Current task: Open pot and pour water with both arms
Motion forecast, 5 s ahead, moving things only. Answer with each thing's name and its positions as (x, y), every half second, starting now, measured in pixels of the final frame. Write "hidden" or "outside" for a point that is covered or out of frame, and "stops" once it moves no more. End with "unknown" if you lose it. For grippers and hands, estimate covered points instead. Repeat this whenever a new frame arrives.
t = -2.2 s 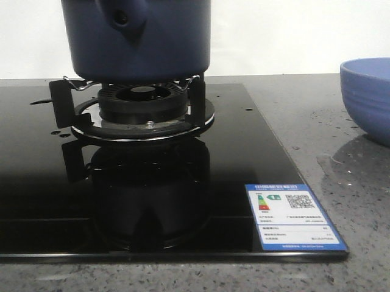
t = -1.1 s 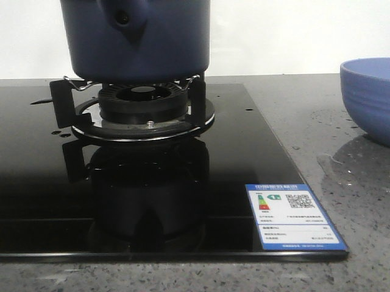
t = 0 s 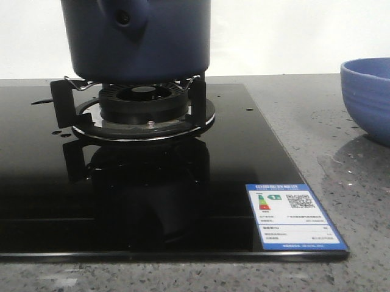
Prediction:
light blue bowl: (368, 97) (368, 97) (368, 97) (363, 33) hidden hidden hidden hidden hidden hidden hidden

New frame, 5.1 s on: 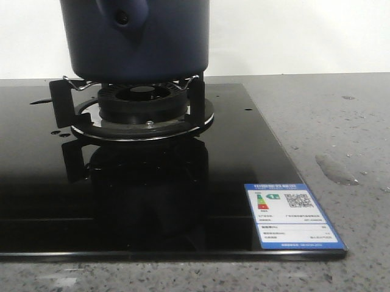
light blue bowl: hidden hidden (365, 21) (367, 50) (370, 86) (370, 100) stops

